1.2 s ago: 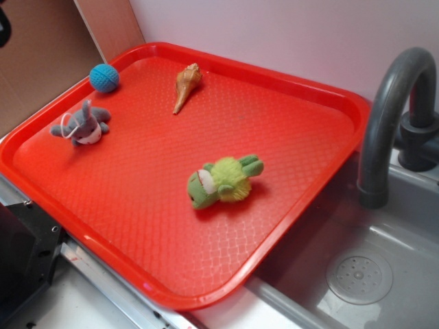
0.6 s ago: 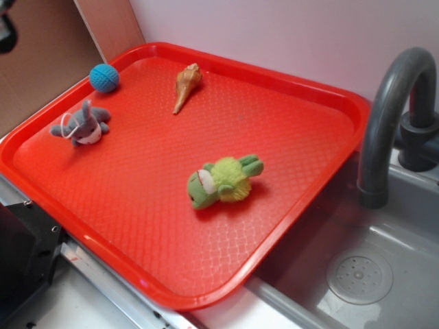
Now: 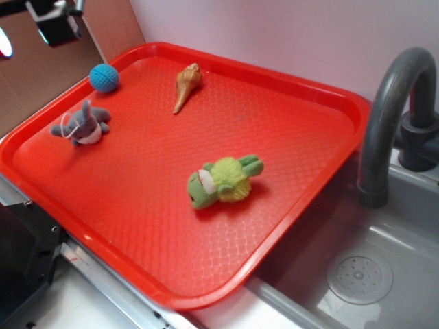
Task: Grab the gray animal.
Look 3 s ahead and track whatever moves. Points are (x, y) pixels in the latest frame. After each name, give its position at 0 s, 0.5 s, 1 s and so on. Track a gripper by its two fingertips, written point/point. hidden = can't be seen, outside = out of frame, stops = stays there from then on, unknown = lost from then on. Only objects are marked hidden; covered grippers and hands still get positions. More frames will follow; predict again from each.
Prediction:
gray plush animal: (84, 125) (84, 125) (84, 125) (86, 124) (89, 122) (79, 96) (73, 80)
robot's right gripper: (6, 52)/(62, 39) (30, 87)/(79, 68) (53, 111)/(99, 97) (71, 131)/(116, 119) (77, 132)/(110, 122) (59, 107)/(91, 103) (87, 81)/(117, 83)

